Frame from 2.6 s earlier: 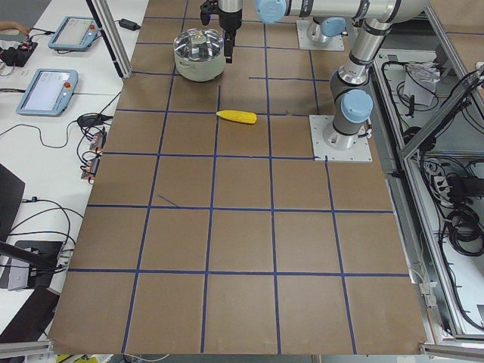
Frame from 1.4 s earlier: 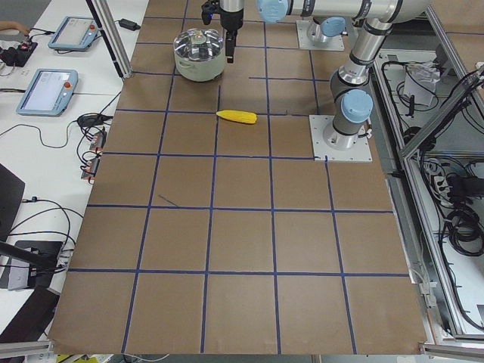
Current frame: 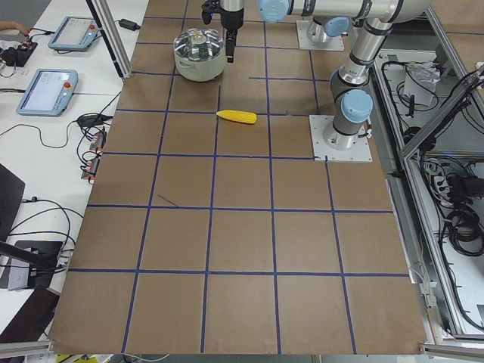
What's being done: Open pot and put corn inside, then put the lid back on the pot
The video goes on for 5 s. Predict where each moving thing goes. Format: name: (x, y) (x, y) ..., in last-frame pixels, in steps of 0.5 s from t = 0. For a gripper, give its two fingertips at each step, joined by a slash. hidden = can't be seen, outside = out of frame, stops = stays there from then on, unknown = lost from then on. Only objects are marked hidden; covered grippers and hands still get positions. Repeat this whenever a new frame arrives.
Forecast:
glass pot lid: (199, 45) (199, 45) (199, 45) (199, 45) (199, 45) (199, 42) (200, 38) (204, 27) (209, 12) (214, 0) hidden
robot's left gripper: (231, 63)/(233, 48) (231, 63)/(233, 48) (231, 63)/(233, 48) (231, 63)/(233, 48) (231, 64)/(233, 49) (231, 64)/(233, 49) (231, 64)/(233, 49) (231, 68)/(233, 53) (237, 92)/(239, 77) (240, 115)/(243, 100) (240, 123)/(243, 109)
robot's right gripper: (217, 3)/outside (205, 22)/(206, 11) (196, 35)/(198, 24) (193, 41)/(196, 29) (194, 42)/(196, 32) (196, 41)/(197, 35) (198, 35)/(199, 29) (199, 23)/(200, 17) outside outside outside

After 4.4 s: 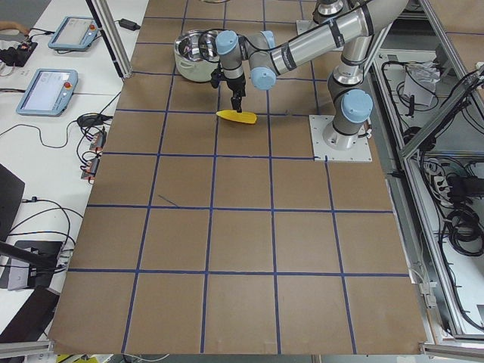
yellow corn cob: (237, 116) (237, 116) (237, 116) (231, 110) (219, 90) (205, 62) (194, 41) (193, 43) (195, 47) (198, 53) (200, 56)
robot's left gripper: (240, 112)/(243, 97) (240, 122)/(243, 108) (241, 124)/(244, 111) (237, 117)/(238, 112) (224, 92)/(225, 89) (211, 59)/(211, 55) (199, 43)/(199, 39) (199, 46)/(198, 42) (202, 50)/(202, 46) (202, 52)/(202, 42) (199, 49)/(199, 35)

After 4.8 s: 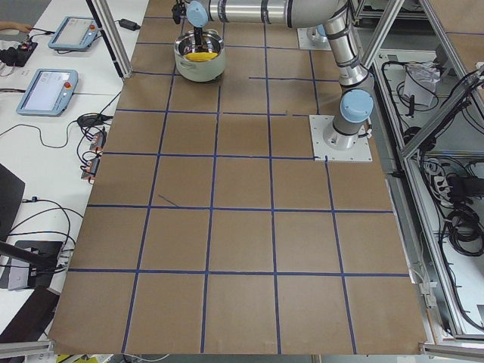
glass pot lid: hidden hidden hidden (205, 29) (204, 35) (202, 41) stops
robot's left gripper: (200, 49)/(200, 35) (200, 52)/(202, 38) (220, 52)/(222, 36) (228, 53)/(230, 38) stops
robot's right gripper: outside outside (213, 6)/outside (205, 26)/(204, 20) (203, 33)/(202, 27) (202, 39)/(202, 34) stops

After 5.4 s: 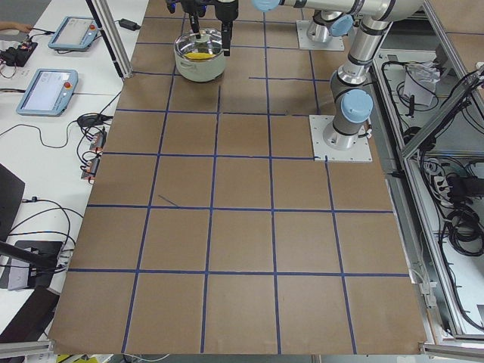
robot's right gripper: (199, 40)/(199, 34) (199, 40)/(198, 34) (196, 39)/(196, 34) (195, 40)/(195, 34) (196, 40)/(195, 34) (196, 40)/(196, 34) (197, 40)/(196, 35) (196, 41)/(196, 34) (195, 40)/(195, 31) (194, 23)/(194, 13) outside

